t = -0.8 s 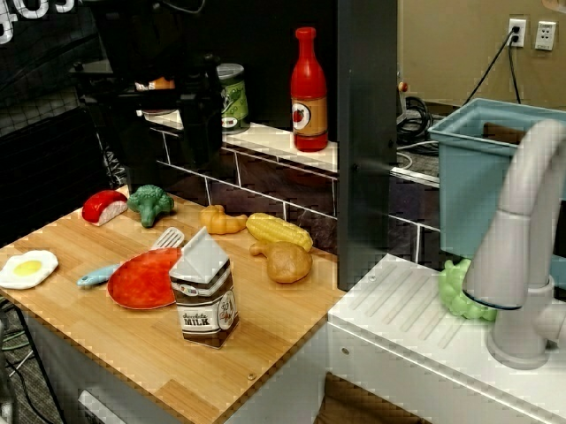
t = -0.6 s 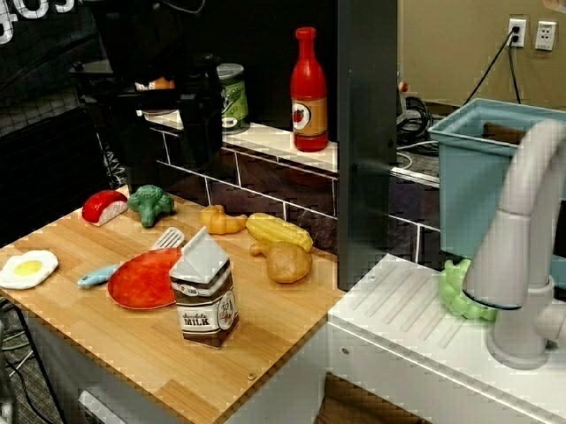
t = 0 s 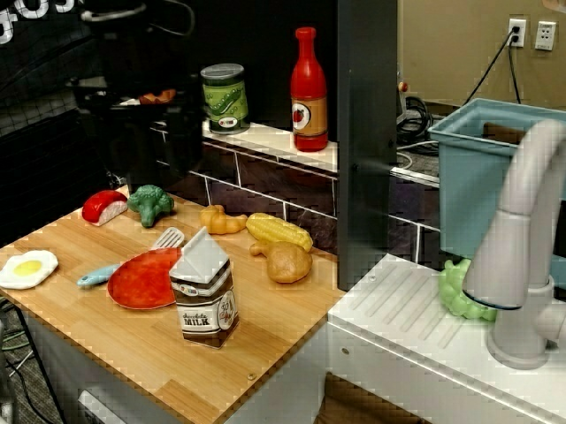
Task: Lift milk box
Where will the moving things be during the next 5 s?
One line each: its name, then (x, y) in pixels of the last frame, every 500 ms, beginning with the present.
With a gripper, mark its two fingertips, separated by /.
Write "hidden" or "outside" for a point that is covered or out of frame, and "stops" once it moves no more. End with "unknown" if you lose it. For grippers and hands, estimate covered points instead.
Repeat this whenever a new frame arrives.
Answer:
chocolate milk carton: (204, 291) (204, 291) (204, 291) (204, 291) (204, 291) (204, 291) (204, 291) (204, 291) (204, 291) (197, 290) (186, 286)
black robot gripper: (118, 175)/(184, 173) (87, 186)/(152, 185) (113, 195)/(170, 198) (128, 193)/(180, 199) (149, 203)/(200, 210) (164, 217)/(214, 226) (164, 227)/(213, 237) (161, 239)/(211, 249) (162, 254)/(212, 265) (158, 263)/(210, 274) (151, 264)/(203, 275)

